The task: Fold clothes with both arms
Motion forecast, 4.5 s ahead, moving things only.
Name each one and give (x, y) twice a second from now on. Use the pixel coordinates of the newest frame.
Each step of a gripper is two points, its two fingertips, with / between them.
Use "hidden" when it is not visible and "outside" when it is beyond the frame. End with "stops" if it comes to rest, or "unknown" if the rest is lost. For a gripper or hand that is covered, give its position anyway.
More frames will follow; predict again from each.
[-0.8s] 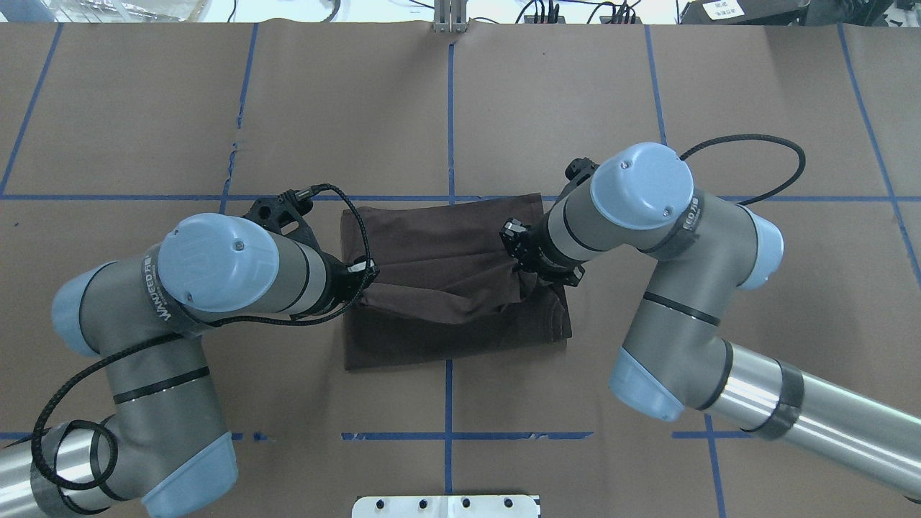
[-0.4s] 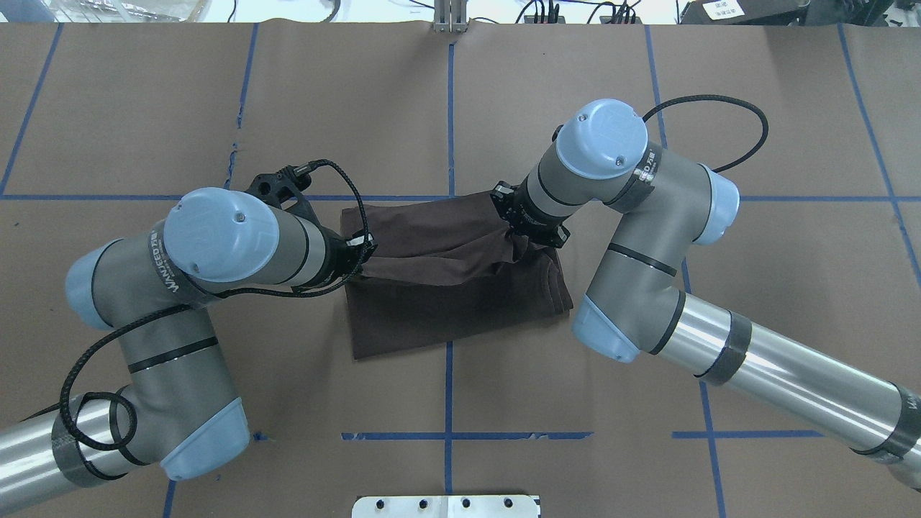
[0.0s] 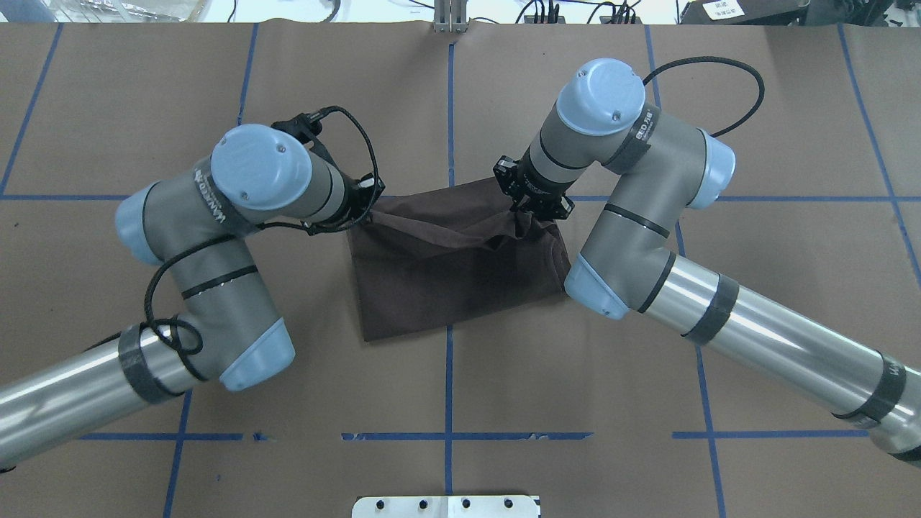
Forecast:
robot's left gripper: (360, 212)/(361, 211) (313, 153)/(342, 139) (302, 159)/(350, 141) (188, 127)/(242, 125) outside/(17, 93) outside outside outside outside outside
robot's right gripper: (515, 207)/(519, 210) (514, 156)/(547, 175) (523, 121)/(569, 148) (660, 90)/(711, 106) (867, 106)/outside outside outside outside outside outside

